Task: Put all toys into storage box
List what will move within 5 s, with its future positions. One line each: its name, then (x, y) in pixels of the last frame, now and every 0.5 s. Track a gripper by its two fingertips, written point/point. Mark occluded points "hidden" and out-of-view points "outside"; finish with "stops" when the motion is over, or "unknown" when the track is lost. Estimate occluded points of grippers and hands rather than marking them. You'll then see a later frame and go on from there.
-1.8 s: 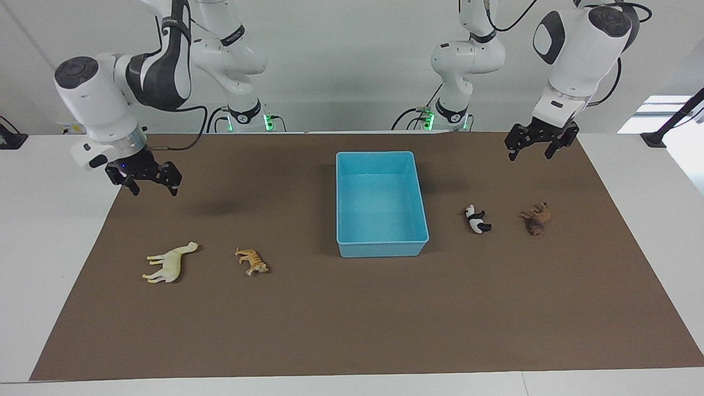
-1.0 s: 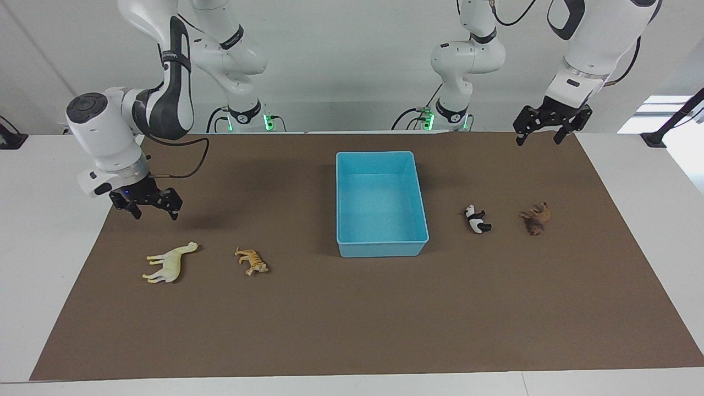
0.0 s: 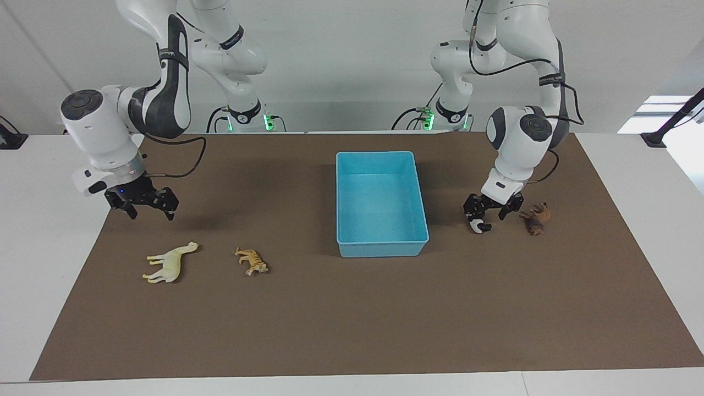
black and white toy panda: (477, 220) (478, 220) (480, 220) (490, 216) (428, 199) (393, 195) (388, 233) stops
cream toy horse: (169, 263) (169, 263) (169, 263) (169, 263) (169, 263) (169, 263) (170, 263) (171, 264) (200, 253) (311, 210) (388, 201)
robot's left gripper: (472, 220)/(501, 218) (471, 222)/(499, 220) (468, 226)/(487, 224) (484, 220)/(496, 217) (423, 204)/(435, 199) (379, 204)/(389, 201) (389, 197)/(415, 185) (503, 209)/(528, 197) (558, 225)/(589, 218) (541, 234)/(570, 228) (532, 234)/(559, 229)
robot's right gripper: (136, 217)/(170, 218) (134, 217)/(168, 218) (135, 222)/(169, 224) (138, 245)/(172, 244) (143, 262)/(177, 259) (146, 268)/(179, 265) (158, 272)/(182, 269) (161, 274)/(177, 272) (220, 238)/(237, 236) (361, 195)/(377, 192) (378, 209)/(398, 206)

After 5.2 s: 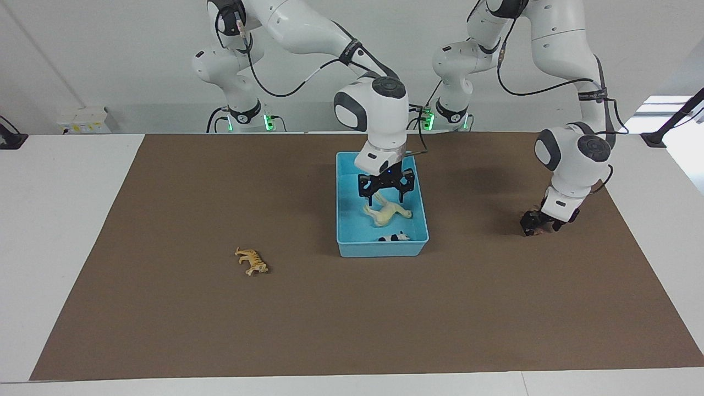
orange toy tiger: (253, 261) (253, 261) (253, 261) (253, 261) (253, 261) (253, 262) (307, 236) (379, 205) (369, 217) (359, 222) (359, 222)
brown toy lion: (536, 219) (537, 219) (540, 214) (470, 211) (394, 213) stops
robot's left gripper: (529, 234)/(555, 229) (533, 235)/(546, 232) (537, 234)/(549, 230) (443, 231)/(454, 224) (391, 223)/(410, 212) (454, 194)/(481, 180) (521, 162)/(552, 154) (539, 164)/(572, 157) (530, 169)/(564, 163) (530, 167)/(564, 161) (515, 165)/(550, 160)
robot's right gripper: (370, 204)/(399, 201) (292, 233)/(328, 230) (230, 267)/(263, 254) (240, 266)/(268, 251) (241, 267)/(263, 255) (247, 264)/(259, 257) (292, 232)/(306, 227) (380, 202)/(393, 199) (363, 205)/(394, 200) (254, 226)/(293, 223) (164, 190)/(204, 189)

